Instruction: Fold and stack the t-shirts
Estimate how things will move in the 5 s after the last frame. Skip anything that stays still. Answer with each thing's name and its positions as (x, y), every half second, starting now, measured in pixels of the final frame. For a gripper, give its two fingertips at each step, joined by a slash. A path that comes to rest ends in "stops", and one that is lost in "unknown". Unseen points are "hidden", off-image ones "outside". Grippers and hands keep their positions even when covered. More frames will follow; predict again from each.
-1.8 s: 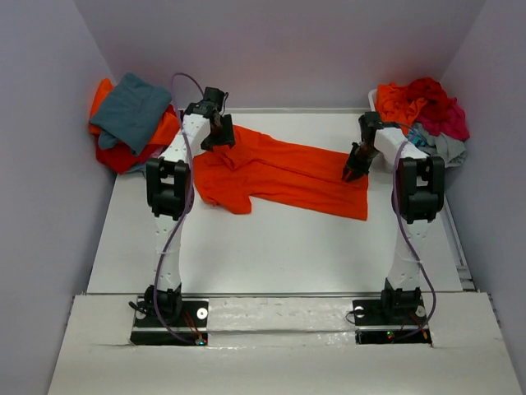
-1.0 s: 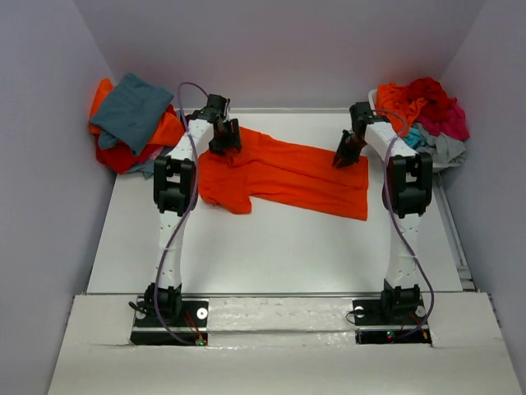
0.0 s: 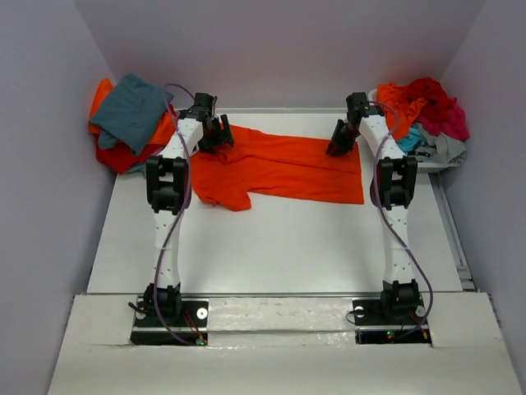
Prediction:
robot's left gripper: (214, 152)/(232, 146) (210, 147)/(229, 141) (210, 136)/(233, 131) (199, 188)/(223, 181) (200, 217)/(222, 209) (207, 210)/(227, 201) (204, 210)/(221, 200) (207, 211)/(223, 201) (205, 205)/(220, 196) (204, 208)/(218, 199) (202, 209)/(216, 200)
robot's right gripper: (328, 153)/(333, 155) (330, 152)/(336, 155) (336, 150)/(343, 153) (330, 185)/(337, 187) (328, 187)/(335, 189) (328, 187)/(335, 189) (328, 187)/(335, 190) (328, 187)/(335, 190) (328, 189)/(335, 191) (328, 189)/(335, 191) (323, 190)/(329, 192)

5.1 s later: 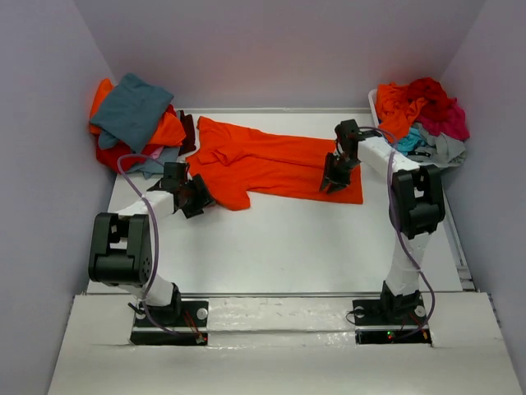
robot's right gripper: (321, 191)/(327, 193) (293, 193)/(299, 195) (261, 190)/(266, 192) (238, 203)/(243, 205) (245, 208)/(250, 210) (241, 203)/(246, 206) (237, 204)/(242, 207) (237, 207)/(239, 208) (239, 210)/(239, 210) (240, 194)/(240, 194) (241, 188)/(241, 188)

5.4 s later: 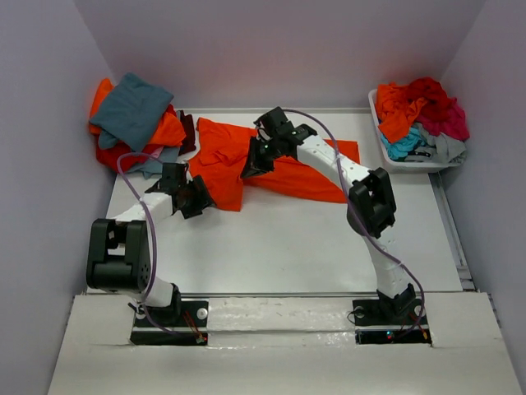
robot's left gripper: (201, 211)/(215, 204) (204, 210)/(217, 202) (216, 212)/(229, 205) (222, 222)/(234, 214) (227, 215)/(238, 207) (228, 213)/(237, 206) (220, 216)/(230, 209) (229, 210)/(237, 204) (231, 210)/(237, 206) (232, 210)/(234, 209) (229, 216)/(229, 216)
robot's right gripper: (241, 177)/(241, 177) (247, 193)/(252, 194) (256, 202)/(263, 204) (256, 203)/(263, 204) (259, 203)/(266, 204) (260, 202)/(267, 203) stops

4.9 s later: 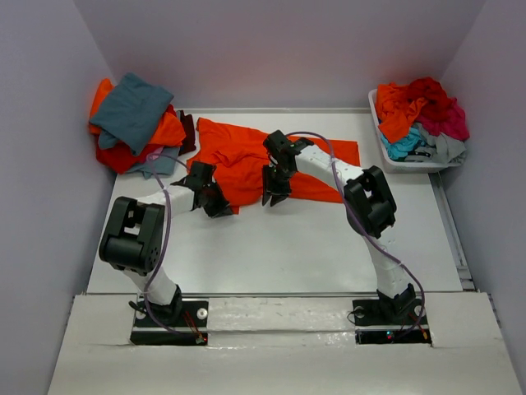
robot's left gripper: (232, 212)/(232, 212) (223, 220)/(223, 220) (216, 217)/(216, 217) (208, 217)/(208, 217) (205, 217)/(205, 217) (204, 217)/(204, 217) (203, 213)/(203, 213) (203, 213)/(203, 213) stops
robot's right gripper: (263, 204)/(270, 205) (273, 198)/(280, 198) (303, 201)/(310, 202) (324, 202)/(332, 205) (348, 204)/(355, 207) (357, 201)/(364, 205) (360, 199)/(367, 203) (359, 201)/(367, 205) (359, 201)/(366, 205) (362, 202)/(362, 202) (361, 202)/(361, 202)

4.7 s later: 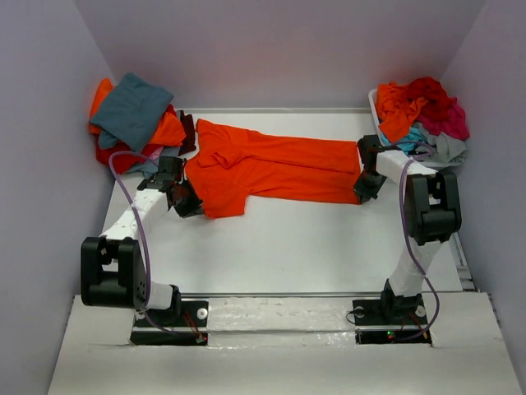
orange t-shirt: (265, 168) (264, 169) (264, 170) (263, 170) (263, 172) (262, 174) (261, 177) (262, 181) (263, 182) (265, 180) (266, 173)
robot's left gripper: (202, 211)/(202, 211) (201, 213)/(201, 213) (200, 212)/(200, 212) (199, 212)/(199, 212) (199, 214)/(199, 214) (198, 215)/(198, 215) (196, 218)/(196, 218) (196, 227)/(196, 227) (195, 205)/(195, 205) (194, 179)/(194, 179) (195, 151)/(195, 151)
robot's right gripper: (362, 202)/(362, 202) (361, 203)/(361, 203) (359, 204)/(359, 204) (359, 206)/(359, 206) (359, 209)/(359, 209) (358, 211)/(358, 211) (355, 215)/(355, 215) (356, 218)/(356, 218) (360, 218)/(360, 218) (356, 205)/(356, 205) (357, 196)/(357, 196)

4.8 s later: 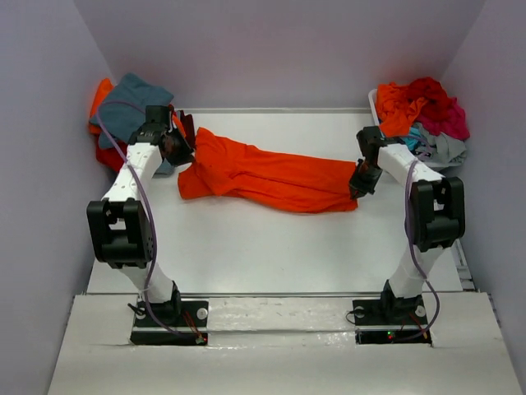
robot's left gripper: (194, 159)/(194, 159) (197, 146)/(197, 146) (198, 141)/(198, 141) stops
robot's right gripper: (355, 198)/(355, 198) (362, 191)/(362, 191) (363, 185)/(363, 185) (359, 178)/(359, 178) (356, 176)/(356, 176) (347, 174)/(361, 181) (343, 178)/(349, 181) (336, 185)/(336, 185) (330, 184)/(330, 184) (330, 176)/(330, 176) (327, 162)/(327, 162)

